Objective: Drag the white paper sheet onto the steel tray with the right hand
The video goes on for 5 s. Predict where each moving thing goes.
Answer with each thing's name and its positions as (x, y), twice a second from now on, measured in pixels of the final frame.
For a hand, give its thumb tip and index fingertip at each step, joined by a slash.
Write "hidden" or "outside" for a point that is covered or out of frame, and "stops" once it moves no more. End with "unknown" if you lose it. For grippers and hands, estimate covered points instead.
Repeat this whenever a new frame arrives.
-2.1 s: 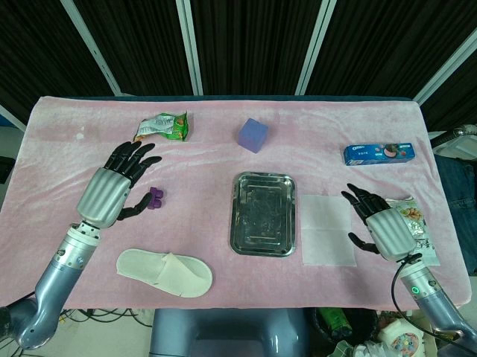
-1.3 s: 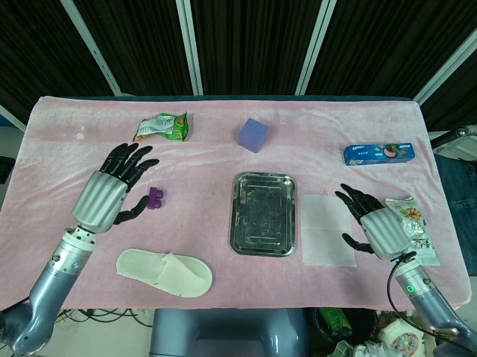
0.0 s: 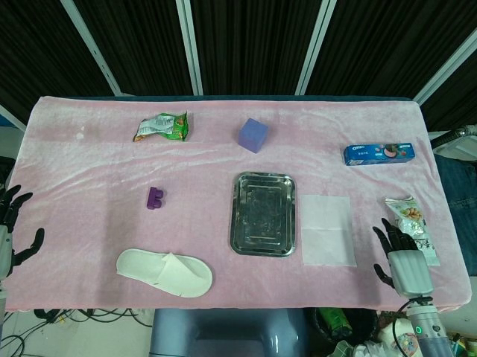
white paper sheet: (327, 231) (327, 231) (327, 231) (327, 231) (327, 231) (326, 229) (325, 225) (318, 223) (298, 222) (276, 218) (258, 218)
right robot hand: (376, 265)/(373, 228) (355, 277)/(350, 240) (349, 272)/(344, 238) (343, 266)/(339, 244) (340, 265)/(337, 251) (339, 263)/(337, 255) (335, 253)/(334, 250) (318, 244)/(317, 241) (289, 244)/(289, 241) (276, 241)/(275, 239) (272, 243)/(270, 239)

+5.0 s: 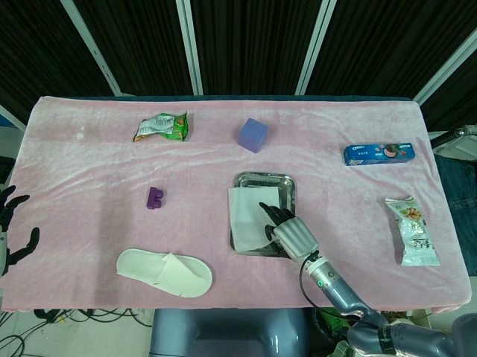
right robot hand: (272, 243)/(270, 239) (269, 248)/(267, 244) (274, 244)/(272, 239) (275, 244)/(274, 240) (275, 243)/(273, 239) (274, 243)/(273, 239) (274, 245)/(273, 241) (274, 247)/(271, 239) (274, 248)/(269, 235) (276, 250)/(268, 229) (277, 250)/(268, 226)

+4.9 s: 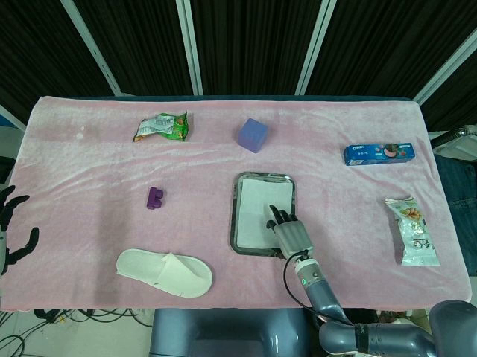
right robot hand: (277, 250)/(268, 227) (278, 250)/(268, 225) (279, 249)/(268, 221) (285, 250)/(273, 221) (277, 239)/(265, 209) (267, 232)/(254, 204) (265, 234)/(252, 207) stops

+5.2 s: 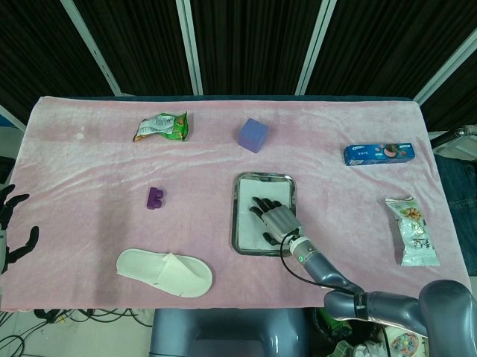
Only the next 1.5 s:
right robot hand: (265, 234)/(250, 209) (264, 232)/(250, 205) (283, 224)/(271, 194) (314, 213)/(303, 181)

